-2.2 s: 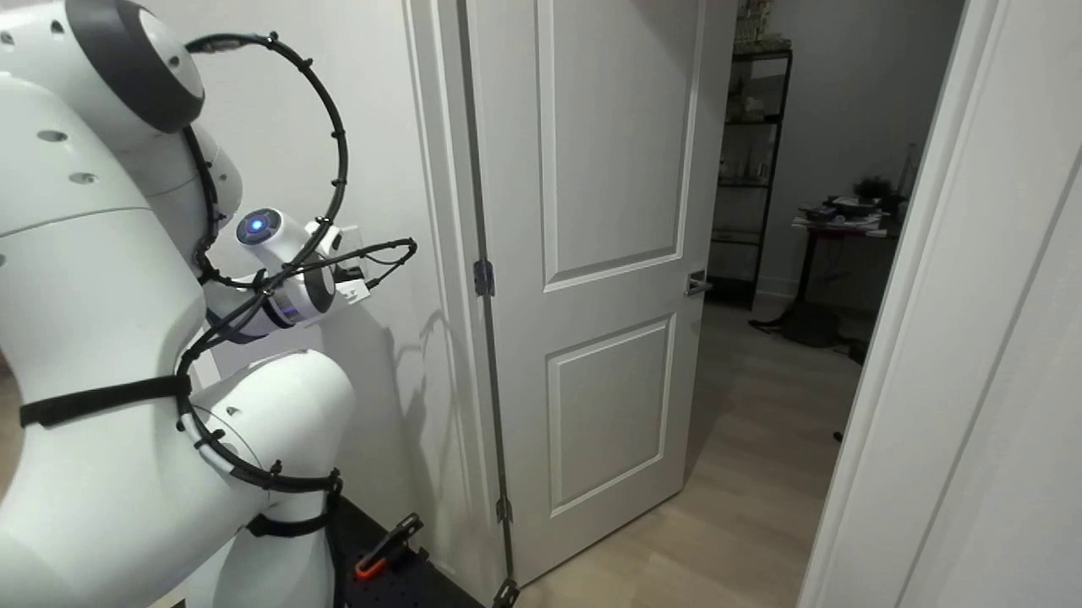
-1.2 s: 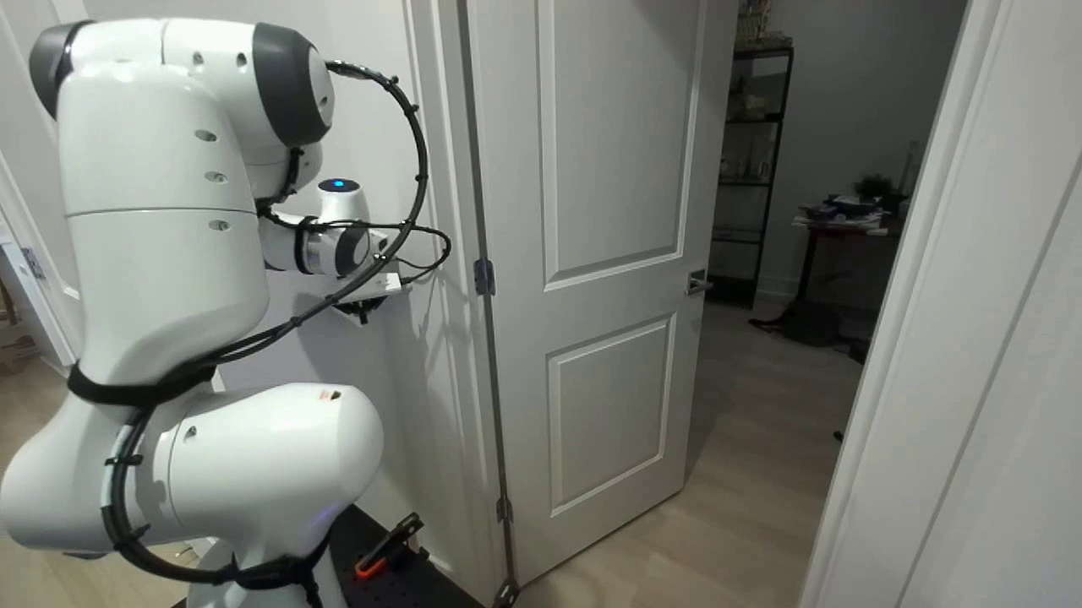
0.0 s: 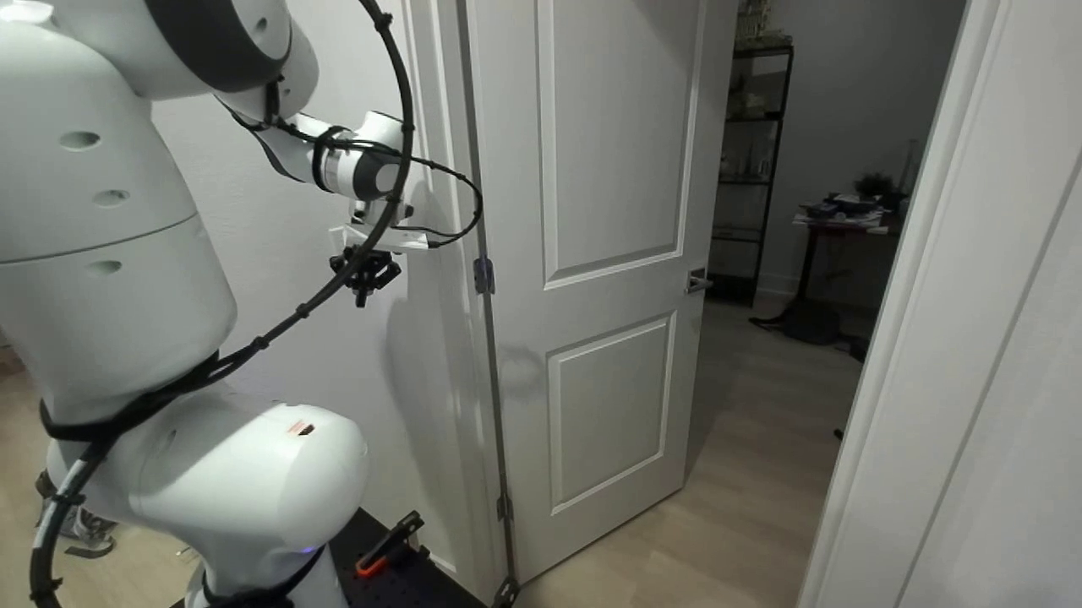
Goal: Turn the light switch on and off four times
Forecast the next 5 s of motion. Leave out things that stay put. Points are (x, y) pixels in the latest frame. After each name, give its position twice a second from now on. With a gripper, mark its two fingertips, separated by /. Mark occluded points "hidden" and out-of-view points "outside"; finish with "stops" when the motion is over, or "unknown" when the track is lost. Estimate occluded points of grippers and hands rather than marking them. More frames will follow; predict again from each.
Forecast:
gripper: (361, 305)/(361, 305) (373, 275)/(372, 275) (365, 262)/(365, 262) (366, 265)/(366, 265) (371, 262)/(371, 262) (374, 258)/(373, 258) (381, 266)/(380, 266) (366, 255)/(366, 256) stops

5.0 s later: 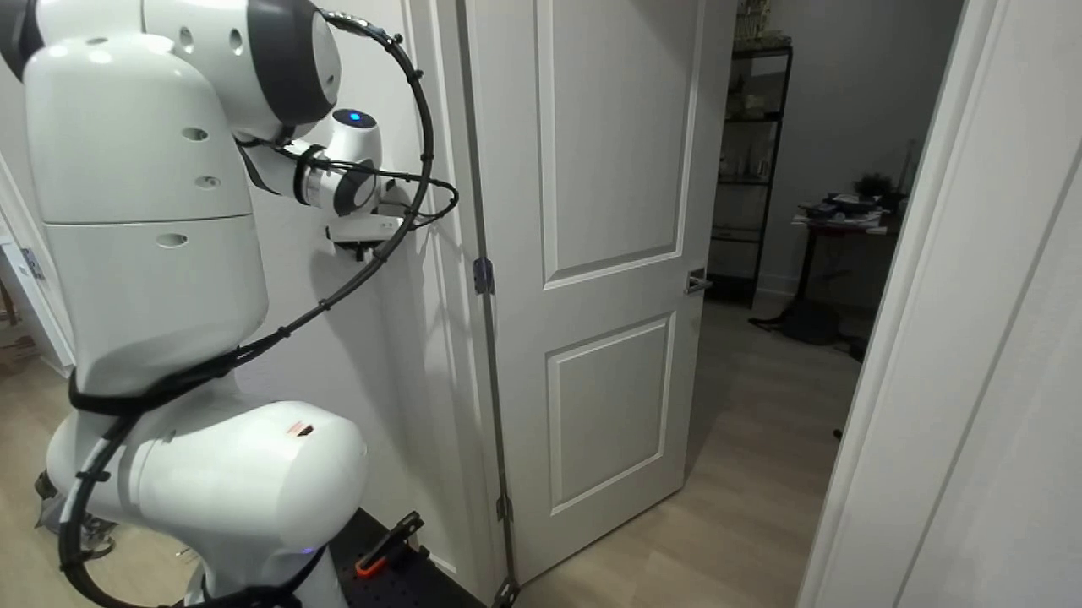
gripper: (360, 258)/(360, 258) (360, 258)/(359, 258) (359, 259)/(359, 259) (359, 259)/(359, 259) (359, 259)/(359, 259) (355, 287)/(355, 287) (320, 382)/(320, 382) (359, 390)/(358, 390) (367, 373)/(366, 373) (370, 354)/(370, 354) (386, 334)/(385, 334)

